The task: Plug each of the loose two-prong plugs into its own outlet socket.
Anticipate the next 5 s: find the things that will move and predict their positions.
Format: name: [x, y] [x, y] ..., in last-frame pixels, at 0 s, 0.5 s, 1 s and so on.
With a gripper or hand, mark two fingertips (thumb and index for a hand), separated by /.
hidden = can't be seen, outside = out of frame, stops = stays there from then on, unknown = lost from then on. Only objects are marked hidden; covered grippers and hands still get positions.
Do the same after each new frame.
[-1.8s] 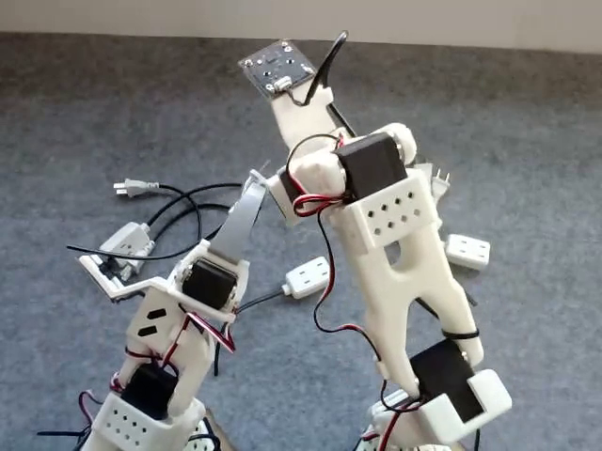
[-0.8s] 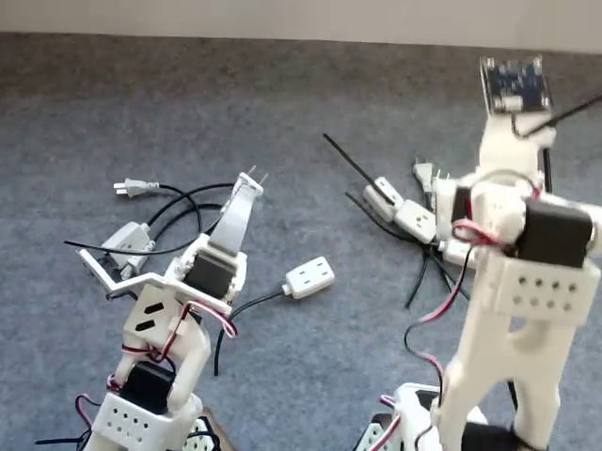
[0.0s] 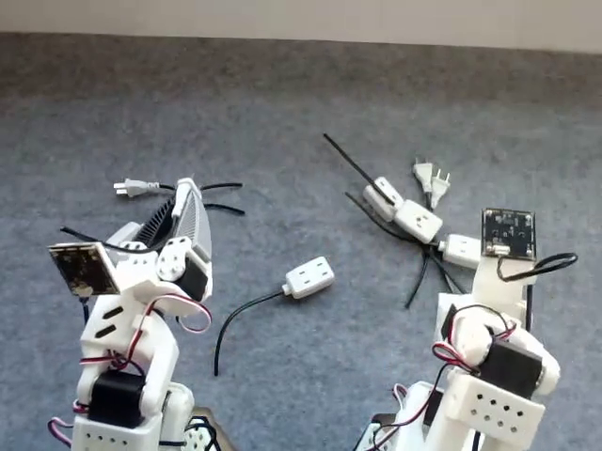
white two-prong plug with black cord: [182, 199] hidden hidden hidden hidden hidden hidden hidden hidden hidden [256, 257]
white outlet socket with black cord: [308, 279] [308, 279] [308, 279] [308, 279] [308, 279] [308, 279] [301, 283] [270, 302] [253, 307] [238, 301] [238, 288]
left gripper: [195, 188]/[177, 193] [214, 132]/[193, 141] [260, 175]/[243, 182] [290, 212]/[275, 217] [297, 239]/[282, 244] [304, 262]/[288, 267] [303, 269]/[287, 274] [275, 284]/[259, 286] [268, 288]/[252, 288] [257, 293]/[239, 286] [242, 300]/[226, 277]
right gripper: [478, 301]/[486, 303] [468, 305]/[475, 307] [462, 311]/[470, 313] [460, 316]/[467, 318] [461, 321]/[469, 323] stops

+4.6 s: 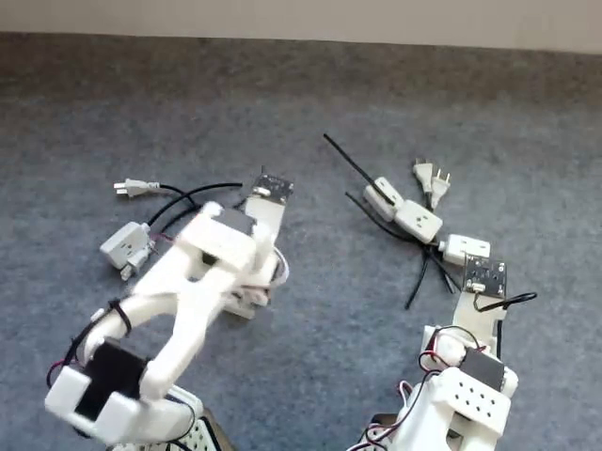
white two-prong plug with black cord: hidden [256, 257] [260, 250] [259, 229] [251, 157] [261, 79] [273, 70] [250, 68] [230, 73] [230, 88] [229, 101]
white outlet socket with black cord: [235, 300] [239, 286] [241, 277] [239, 257] [238, 185] [258, 107] [266, 96] [247, 98] [234, 104] [238, 115] [241, 123]
left gripper: [254, 294]/[236, 286] [239, 302]/[224, 275] [234, 302]/[227, 262] [235, 276]/[232, 243] [241, 200]/[234, 172] [264, 118]/[251, 92] [267, 106]/[260, 80] [236, 73]/[227, 43] [178, 78]/[167, 53] [116, 128]/[106, 114] [71, 178]/[61, 174]
human hand: outside outside outside outside outside [71, 449]/[112, 435] [42, 449]/[119, 419] outside outside outside outside

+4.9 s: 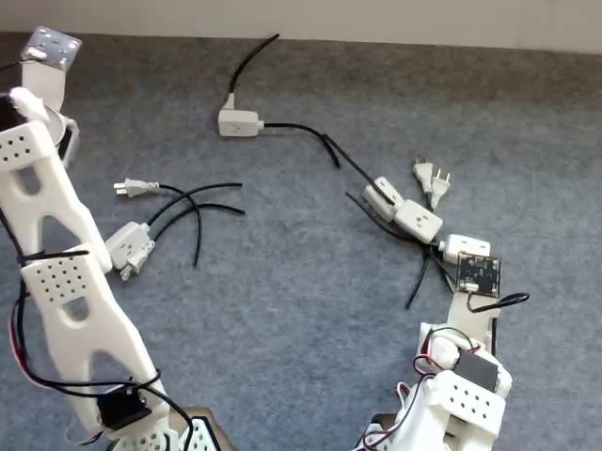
white outlet socket with black cord: [127, 243] [127, 243] [129, 241] [137, 240] [141, 236] [142, 233] [129, 223] [94, 187] [129, 193] [211, 242] [262, 291]
left gripper: [66, 167]/[56, 163] [90, 223]/[79, 214] [121, 267]/[103, 241] [121, 260]/[106, 237] [141, 256]/[120, 231] [155, 250]/[129, 224] [139, 235]/[116, 213] [103, 199]/[82, 179] [138, 203]/[117, 183] [220, 251]/[200, 231] [268, 303]/[251, 281]

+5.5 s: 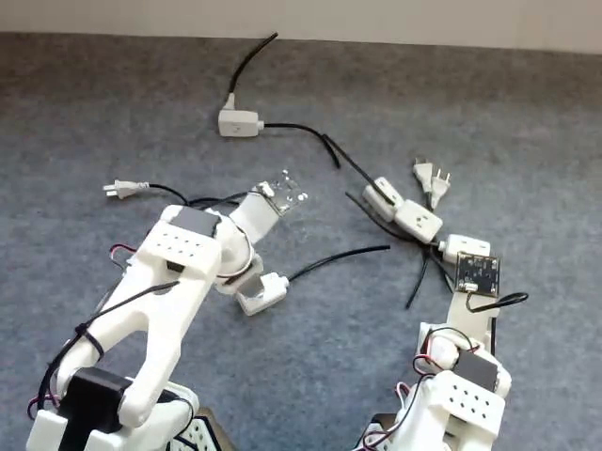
white outlet socket with black cord: [263, 292] [266, 304] hidden hidden hidden [239, 244] [239, 249] [238, 278] [238, 284] stops
left gripper: [257, 294]/[241, 272] [265, 313]/[252, 289] [258, 303]/[249, 277] [244, 279]/[238, 251] [232, 261]/[229, 230] [220, 224]/[217, 188] [220, 228]/[216, 197] [221, 266]/[217, 240] [178, 233]/[170, 225] [128, 190]/[116, 203] [126, 183]/[117, 201]

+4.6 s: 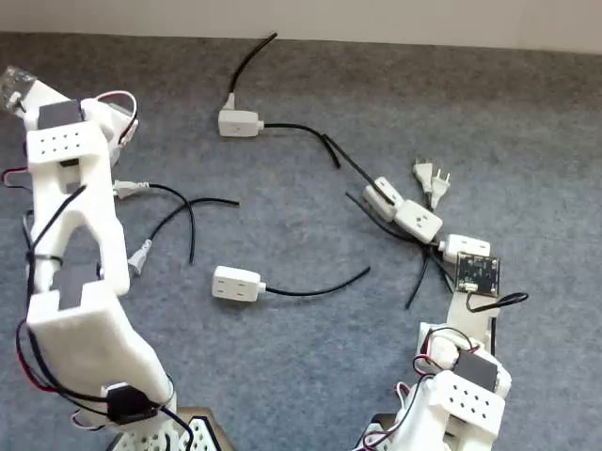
white two-prong plug with black cord: [128, 189] [129, 192] [128, 194] [126, 196] [125, 197] [102, 180] [121, 253] [135, 291] [144, 315] [142, 310] [142, 309]
left gripper: [119, 181]/[105, 198] [128, 184]/[119, 201] [129, 186]/[122, 203] [128, 188]/[121, 204] [127, 190]/[120, 205] [111, 186]/[101, 177] [126, 261]/[115, 248] [132, 305]/[118, 290] [133, 336]/[116, 317] [142, 327]/[126, 308] [145, 323]/[130, 306]

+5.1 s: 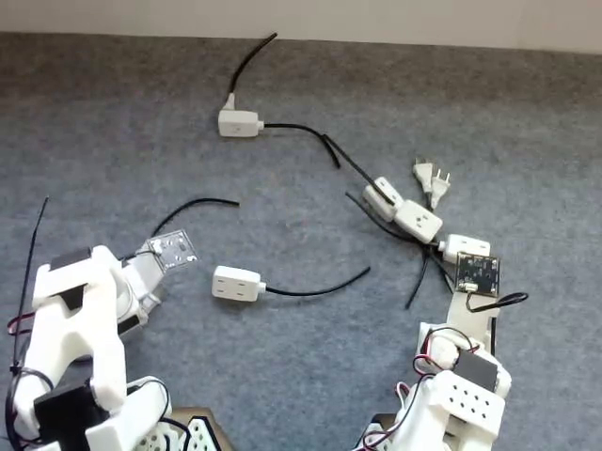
white two-prong plug with black cord: [142, 309] [144, 304] [143, 306] [142, 308] [156, 298] [193, 274] [241, 243] [289, 233] [306, 235] [306, 233] [305, 229]
left gripper: [146, 323]/[130, 305] [144, 325]/[127, 304] [145, 321]/[130, 304] [146, 317]/[133, 304] [162, 305]/[149, 293] [200, 278]/[184, 266] [254, 244]/[235, 234] [306, 232]/[285, 222] [324, 234]/[303, 223] [322, 235]/[301, 223] [318, 236]/[297, 224]
right gripper: [458, 323]/[466, 325] [458, 323]/[466, 325] [458, 323]/[466, 325] [458, 323]/[466, 325] [458, 323]/[466, 325] [458, 323]/[466, 325] [458, 323]/[466, 325] [454, 287]/[462, 288] [388, 256]/[396, 255] [341, 241]/[351, 233] [334, 222]/[349, 207]

